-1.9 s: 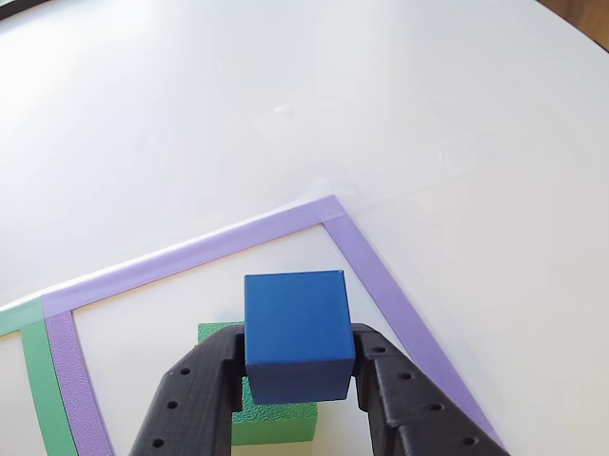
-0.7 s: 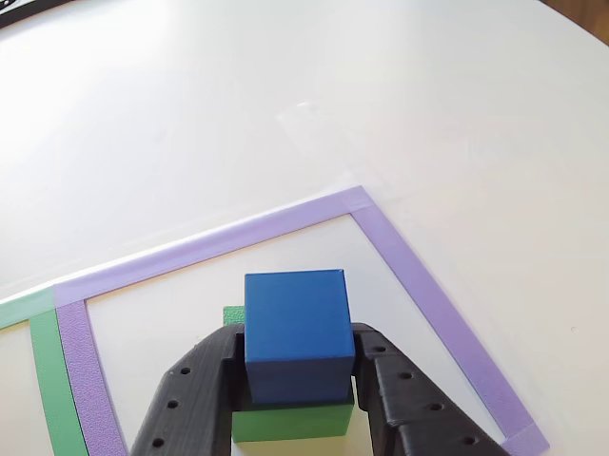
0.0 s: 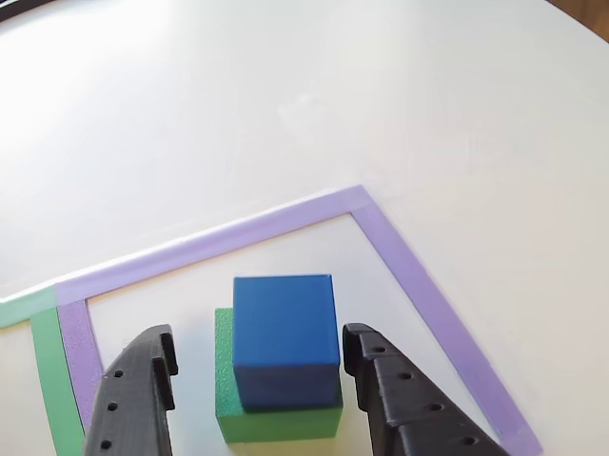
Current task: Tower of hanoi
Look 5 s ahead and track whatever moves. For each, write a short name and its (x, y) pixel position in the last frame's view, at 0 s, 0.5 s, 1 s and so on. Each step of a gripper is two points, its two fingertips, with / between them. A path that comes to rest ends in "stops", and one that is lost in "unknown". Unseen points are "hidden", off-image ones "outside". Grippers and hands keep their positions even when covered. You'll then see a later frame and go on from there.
small blue cube: (286, 341) (306, 432) (360, 303) (439, 173) (453, 167) (495, 232) (536, 268) (576, 262) (607, 256) hidden hidden
orange block: hidden hidden (161, 354) (232, 201) (193, 217) (171, 301) (160, 349) (167, 344) (177, 340) (195, 341) (220, 332)
green block: (278, 373) (297, 432) (352, 303) (427, 177) (438, 176) (473, 252) (509, 297) (544, 293) (576, 290) (597, 294) (607, 288)
large purple block: hidden hidden (14, 391) (59, 227) (0, 260) hidden hidden hidden hidden hidden hidden
black robot gripper: (166, 329)/(350, 327) (163, 332)/(350, 327) (307, 331)/(350, 327) (257, 333)/(350, 327) (59, 345)/(350, 327) (24, 353)/(350, 327) (2, 359)/(350, 327) (1, 361)/(350, 327) (4, 361)/(350, 327) (22, 354)/(350, 327) (59, 344)/(350, 327)

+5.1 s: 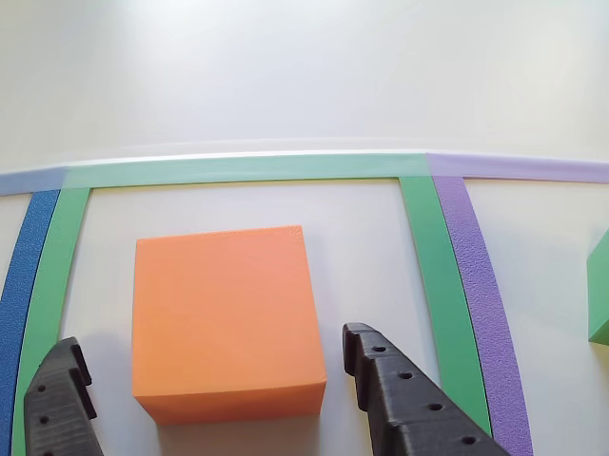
small blue cube: hidden hidden hidden (598, 393) (555, 313) hidden hidden hidden hidden hidden hidden
orange block: (226, 327) (250, 335) (261, 338) stops
green block: (607, 283) (607, 296) (607, 328) (589, 391) (538, 309) hidden hidden hidden hidden hidden hidden
large purple block: hidden hidden hidden (30, 375) (155, 257) (187, 251) (220, 244) (231, 378) (228, 398) (248, 366) (259, 360)
black robot gripper: (71, 341)/(350, 327) (135, 332)/(355, 327) (162, 329)/(357, 327) stops

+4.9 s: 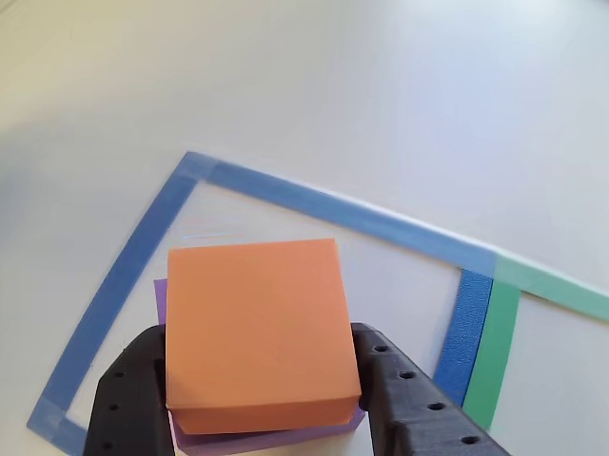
small blue cube: hidden hidden hidden (607, 454) (501, 286) (348, 234) (220, 161) (206, 218) (193, 275) (207, 288) (226, 321)
orange block: (261, 338) (260, 337) (241, 381) (189, 398) (108, 272) (32, 320) hidden hidden hidden hidden hidden
green block: hidden hidden hidden (590, 454) (486, 287) (342, 238) (220, 168) (208, 231) (196, 294) (208, 315) (226, 347)
large purple block: (257, 359) (266, 366) (256, 403) (203, 407) (124, 276) (45, 322) (0, 337) hidden hidden hidden hidden
black robot gripper: (162, 329)/(357, 327) (161, 329)/(356, 327) (119, 333)/(352, 327) (206, 332)/(350, 327) (301, 332)/(350, 327) (301, 332)/(350, 327) (301, 332)/(350, 327) (175, 341)/(350, 327) (50, 351)/(350, 327) (18, 355)/(350, 327) (17, 355)/(350, 327)

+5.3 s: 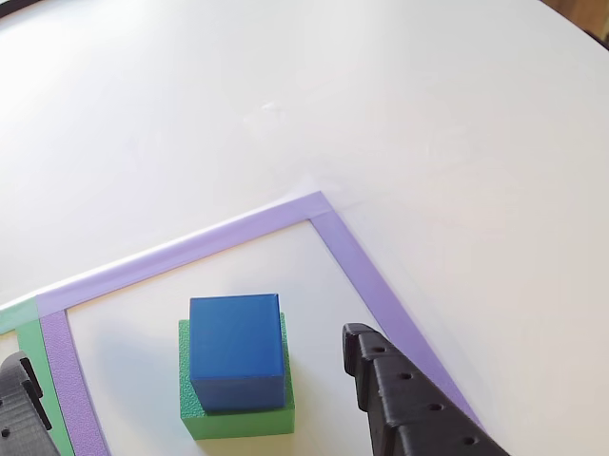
small blue cube: (238, 352) (258, 346) (279, 340) (288, 340) (294, 342) stops
green block: (236, 375) (253, 371) (271, 367) (290, 394) (310, 430) (346, 354) (410, 165) (477, 150) (543, 252) (598, 329) (607, 307)
large purple block: hidden hidden hidden hidden hidden hidden (22, 253) (81, 176) (36, 284) (0, 370) hidden
black robot gripper: (20, 354)/(350, 327) (84, 343)/(350, 327) (149, 331)/(350, 327) (188, 328)/(351, 327) (221, 328)/(353, 327) (241, 328)/(354, 327) stops

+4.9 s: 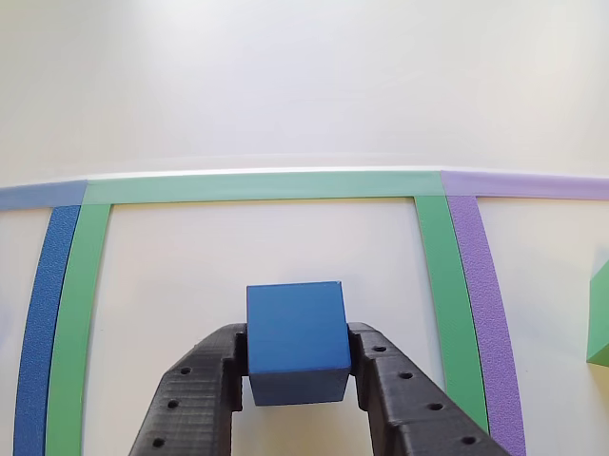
small blue cube: (298, 343) (298, 343) (295, 351) (261, 454) (178, 423) (96, 391) (13, 358) (0, 432) hidden hidden hidden
green block: (607, 313) (607, 285) (605, 292) (552, 414) (418, 348) (284, 282) (149, 217) (170, 270) (216, 295) (245, 318) (246, 329)
large purple block: hidden (0, 313) (0, 321) (0, 441) hidden hidden hidden hidden hidden hidden hidden
black robot gripper: (241, 328)/(354, 327) (241, 328)/(354, 327) (187, 328)/(352, 327) (237, 329)/(350, 327) (189, 332)/(350, 327) (141, 335)/(350, 327) (93, 338)/(350, 327) (50, 346)/(350, 327) (43, 349)/(350, 327) (43, 349)/(350, 327) (54, 346)/(350, 327)

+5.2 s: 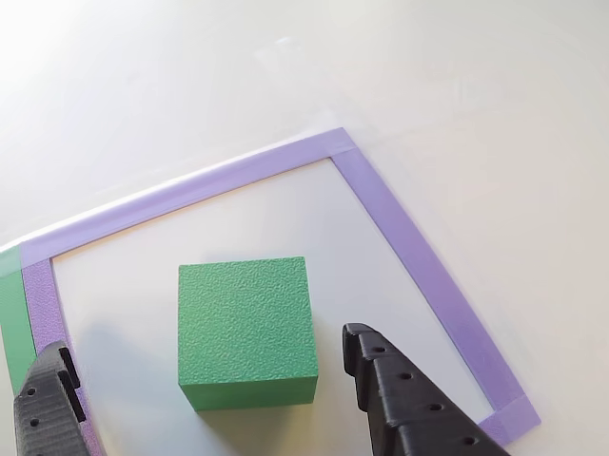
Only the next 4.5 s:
small blue cube: hidden hidden hidden hidden hidden (300, 221) (377, 216) (470, 336) (515, 441) (543, 454)
orange block: hidden hidden hidden hidden hidden (82, 208) (150, 159) (216, 232) (218, 321) (207, 356)
green block: (246, 333) (256, 323) (276, 333) stops
large purple block: hidden hidden hidden hidden hidden (101, 208) (167, 165) (231, 241) (232, 337) (226, 376)
black robot gripper: (59, 345)/(350, 327) (112, 335)/(351, 327) (175, 329)/(355, 327) (199, 328)/(358, 327) stops

